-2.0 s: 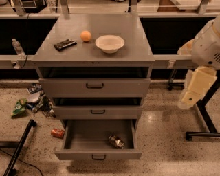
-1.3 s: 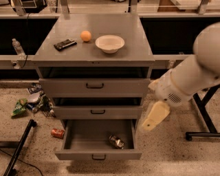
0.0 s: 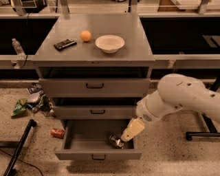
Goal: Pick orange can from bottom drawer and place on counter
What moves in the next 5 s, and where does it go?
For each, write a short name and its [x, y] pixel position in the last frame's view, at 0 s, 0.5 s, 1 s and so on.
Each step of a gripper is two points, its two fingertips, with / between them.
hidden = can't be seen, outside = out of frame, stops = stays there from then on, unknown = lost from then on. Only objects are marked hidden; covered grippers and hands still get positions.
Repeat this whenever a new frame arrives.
robot gripper with yellow fingers: [123, 140]/[137, 103] [123, 142]/[135, 111] [121, 144]/[132, 117] [119, 145]/[129, 122] [115, 144]/[125, 124] [112, 145]/[122, 129] [111, 147]/[120, 132] [110, 147]/[120, 132] [109, 146]/[119, 132] [110, 146]/[119, 133] [110, 146]/[120, 134]

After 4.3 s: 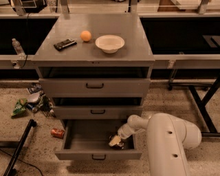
orange can: [117, 142] [117, 142] [117, 142] [117, 142] [119, 141] [120, 141] [122, 136] [123, 133] [124, 129] [124, 126] [123, 114]
robot gripper with yellow fingers: [110, 145]/[119, 133] [110, 146]/[119, 134] [110, 147]/[119, 135] [111, 146]/[119, 135] [113, 145]/[120, 136] [115, 143]/[121, 136] [117, 139]/[123, 132] [118, 135]/[125, 126] [119, 132]/[126, 121] [119, 129]/[126, 118] [118, 118]/[125, 106]

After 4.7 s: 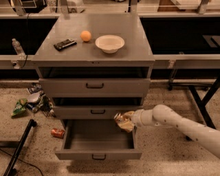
orange can: [123, 123] [123, 110] [125, 96] [129, 82] [133, 73] [129, 56] [129, 44] [131, 37] [132, 38] [133, 41] [133, 43]
robot gripper with yellow fingers: [119, 125]/[125, 114] [118, 114]/[125, 102] [119, 100]/[127, 86] [122, 86]/[131, 72] [126, 78]/[135, 63] [122, 59]/[133, 46] [123, 47]/[135, 35] [125, 39]/[138, 29] [126, 39]/[139, 31] [126, 42]/[139, 35] [123, 45]/[142, 36]

